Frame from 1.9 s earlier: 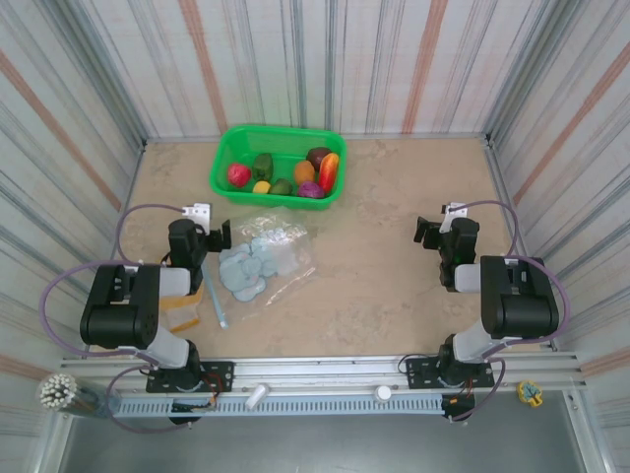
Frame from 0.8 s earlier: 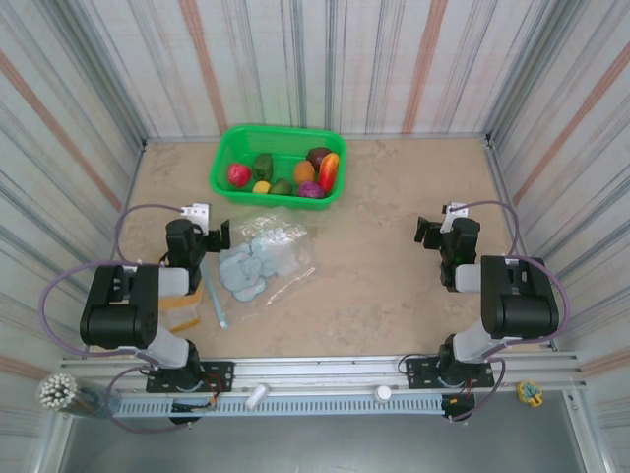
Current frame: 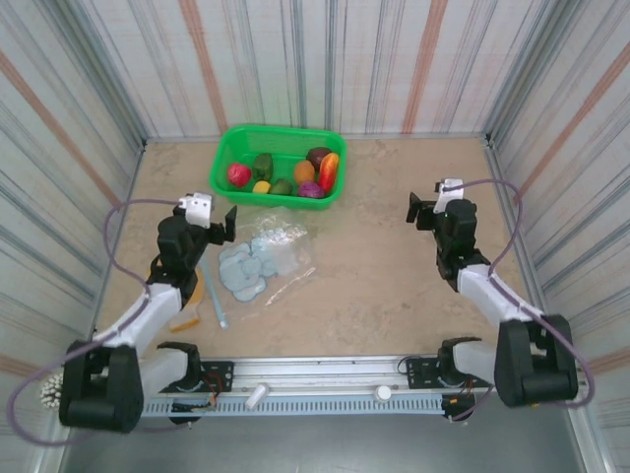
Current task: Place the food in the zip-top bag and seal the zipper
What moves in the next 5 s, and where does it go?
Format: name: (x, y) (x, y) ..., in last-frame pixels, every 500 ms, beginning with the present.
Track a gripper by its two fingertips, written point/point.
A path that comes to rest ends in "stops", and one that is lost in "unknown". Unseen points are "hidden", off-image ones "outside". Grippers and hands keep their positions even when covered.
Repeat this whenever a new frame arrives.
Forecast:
clear zip-top bag with blue zipper: (256, 264) (256, 264) (256, 264) (263, 264) (299, 261) (338, 255) (338, 255) (341, 255) (342, 254) (333, 255) (328, 253)
robot's left gripper: (200, 201)/(235, 208) (210, 227)/(243, 232) (222, 271)/(247, 258) (223, 275)/(246, 258) (224, 281)/(247, 264) (235, 286)/(258, 271) (225, 297)/(252, 281) (215, 301)/(243, 283) (229, 297)/(258, 282) (265, 270)/(285, 261) (279, 264)/(288, 258)
robot's right gripper: (412, 194)/(447, 195) (359, 205)/(396, 195) (308, 247)/(331, 246) (306, 246)/(308, 247) (354, 249)/(354, 249) (380, 244)/(396, 245) (289, 249)/(304, 246) (293, 262)/(297, 261) (295, 256)/(296, 256) (295, 254)/(295, 254) (293, 248)/(293, 248)

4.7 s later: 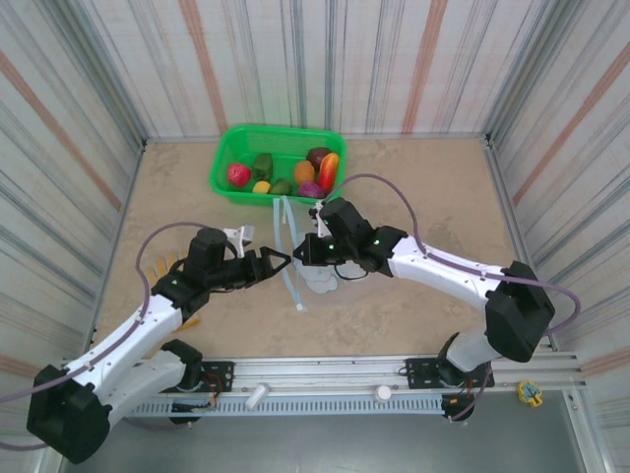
clear zip-top bag with blue zipper: (332, 255) (326, 252) (323, 252) (316, 252) (274, 244) (236, 237) (240, 241) (244, 241) (253, 248) (262, 257) (273, 243)
green plastic basket: (279, 167) (279, 167) (279, 167) (279, 167) (279, 167) (279, 167) (291, 173) (342, 197) (379, 211) stops
green bell pepper: (263, 167) (263, 167) (263, 167) (263, 167) (263, 167) (263, 167) (273, 173) (323, 198) (359, 215) stops
small yellow food: (261, 188) (261, 188) (261, 188) (261, 188) (261, 188) (261, 188) (271, 195) (325, 221) (366, 239) stops
red apple: (238, 174) (238, 174) (238, 174) (238, 174) (238, 174) (238, 174) (250, 181) (301, 207) (337, 228) stops
purple cabbage: (310, 191) (310, 191) (310, 191) (310, 191) (310, 191) (310, 191) (322, 198) (374, 221) (411, 236) stops
dark green avocado: (281, 188) (281, 188) (281, 188) (281, 188) (281, 188) (281, 188) (291, 194) (344, 219) (387, 236) stops
round orange fruit: (304, 172) (304, 172) (304, 172) (304, 172) (304, 172) (304, 172) (316, 179) (364, 202) (398, 215) (398, 215) hidden
dark maroon fruit: (319, 159) (319, 159) (319, 159) (319, 159) (319, 159) (319, 159) (330, 165) (348, 175) hidden hidden (409, 196)
red-orange mango: (328, 172) (328, 172) (328, 172) (328, 172) (328, 172) (328, 172) (328, 172) hidden (425, 215) hidden (425, 215)
robot's left gripper: (273, 268)/(289, 260) (280, 263)/(287, 259) (278, 257)/(280, 255) (277, 255)/(277, 255) (244, 222)/(245, 222) (238, 229)/(238, 229) (245, 228)/(245, 228) (245, 227)/(246, 227) (283, 242)/(284, 242) (291, 241)/(291, 241) (288, 234)/(288, 234)
robot's right gripper: (296, 254)/(296, 254) (291, 248)/(292, 248) (289, 249)/(289, 249) (290, 249)/(290, 249) (293, 199)/(313, 201) (324, 186)/(324, 186) (338, 189)/(338, 189) (402, 221)/(403, 221) (384, 210)/(389, 211) (329, 218)/(336, 219) (291, 211)/(297, 221)

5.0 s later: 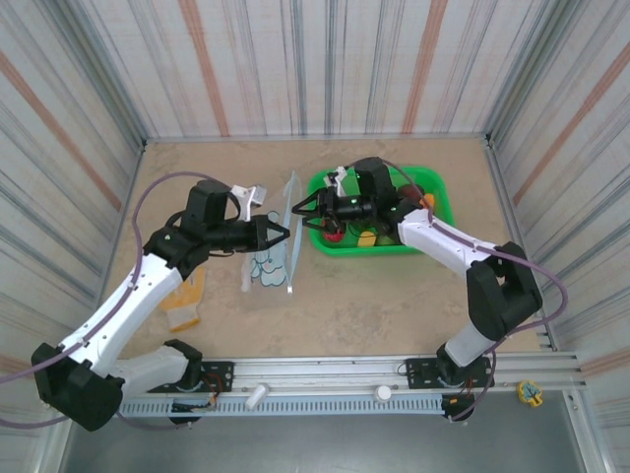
clear zip-top bag with blue zipper: (273, 244) (277, 228) (288, 226) (281, 226) (273, 227) (270, 226) (269, 225) (273, 222) (281, 218) (273, 216) (272, 218)
robot's left gripper: (288, 234)/(288, 234) (268, 223)/(268, 223) (253, 225)/(254, 225) (270, 218)/(270, 218) (271, 208)/(271, 208) (257, 202)/(257, 202) (252, 204)/(253, 204) (258, 212)/(259, 212) (259, 213)/(259, 213) (249, 208)/(250, 208) (246, 206)/(247, 206)
robot's right gripper: (293, 211)/(300, 222) (299, 212)/(299, 212) (326, 216)/(336, 215) (306, 190)/(312, 189) (275, 220)/(276, 220) (267, 224)/(294, 226) (277, 226)/(311, 222) (268, 218)/(269, 218) (274, 193)/(282, 194) (315, 174)/(325, 176) (343, 204)/(371, 207)

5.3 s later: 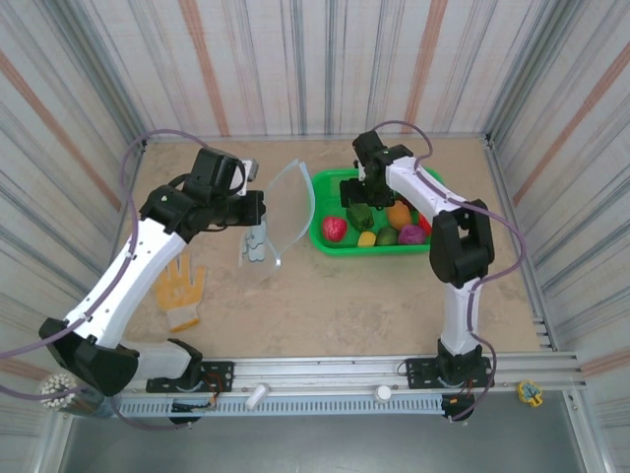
green bell pepper: (359, 215) (360, 217) (369, 203) (323, 173) (287, 215) (270, 238) (271, 241) (274, 245) stops
small yellow food: (366, 239) (366, 239) (366, 239) (366, 239) (366, 239) (366, 239) (366, 239) (366, 239) (361, 234) (340, 213) (320, 193)
robot's left gripper: (263, 210)/(263, 210) (271, 204)/(271, 204) (274, 202)/(274, 202) (281, 200)/(281, 200) (274, 194)/(274, 194) (271, 199)/(272, 199) (261, 198)/(261, 197) (262, 207)/(262, 207) stops
robot's right gripper: (344, 204)/(374, 204) (348, 213)/(367, 211) (361, 198)/(375, 199) (320, 157)/(333, 161) (275, 201)/(302, 207) (280, 195)/(306, 201) (348, 171)/(368, 178) (357, 225)/(380, 231) (357, 239)/(373, 243) (361, 233)/(372, 237) (352, 178)/(364, 182)

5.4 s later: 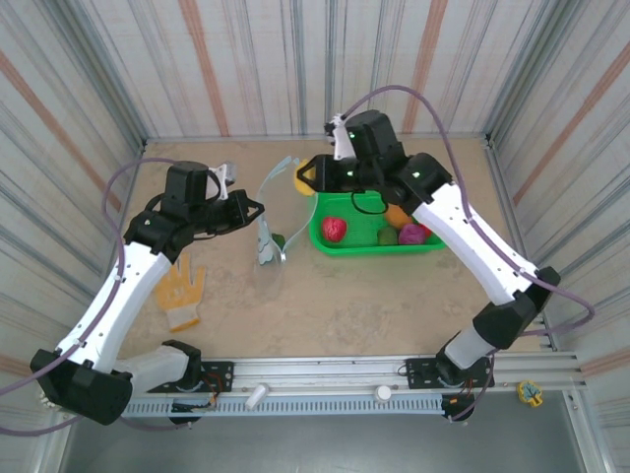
small yellow food: (305, 177) (283, 228) (263, 282) (262, 286) (263, 280) stops
red apple: (334, 229) (334, 229) (334, 229) (334, 229) (334, 229) (336, 228) (339, 226) (359, 190) (310, 176) (292, 193) (286, 202)
robot's left gripper: (262, 209)/(262, 209) (262, 208)/(262, 208) (261, 208)/(261, 208) (259, 208)/(260, 207) (259, 206)/(259, 205) (258, 205)/(258, 205) (258, 205)/(259, 205) (258, 205)/(258, 205) (258, 205)/(259, 205) (264, 200)/(264, 200) (264, 194)/(264, 194)
robot's right gripper: (301, 176)/(312, 176) (273, 226)/(285, 225) (270, 232)/(293, 230) (289, 202)/(311, 203) (338, 195)/(364, 203) (324, 223)/(351, 231) (324, 226)/(343, 231) (347, 186)/(366, 193) (298, 179)/(320, 177) (280, 197)/(303, 192) (277, 187)/(308, 183)

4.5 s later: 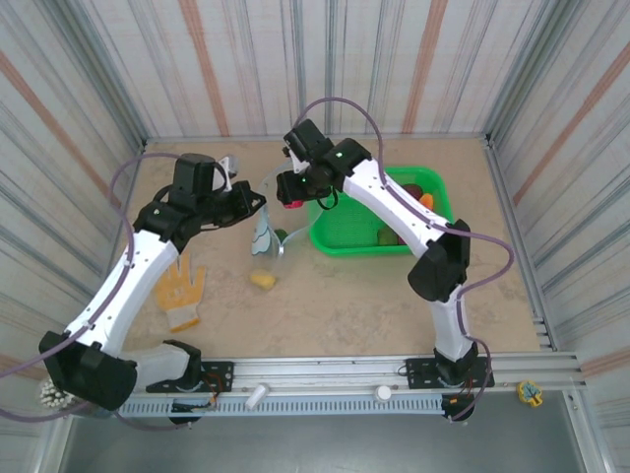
red apple: (292, 193) (286, 202) (280, 213) (275, 220) stops
purple cabbage: (411, 236) (411, 236) (411, 236) (411, 236) (411, 236) (408, 235) (404, 232) (396, 219) (367, 190) (303, 179) (289, 212)
dark green avocado: (387, 236) (387, 236) (387, 236) (387, 236) (387, 236) (381, 238) (376, 240) stops
robot's right gripper: (280, 197)/(303, 192) (277, 187)/(308, 183) (279, 175)/(307, 172) (370, 175)/(397, 180) (388, 212)/(420, 218) (394, 226)/(426, 230) (392, 230)/(413, 235) (387, 198)/(408, 204) (349, 167)/(370, 172) (278, 185)/(299, 184) (264, 199)/(292, 197)

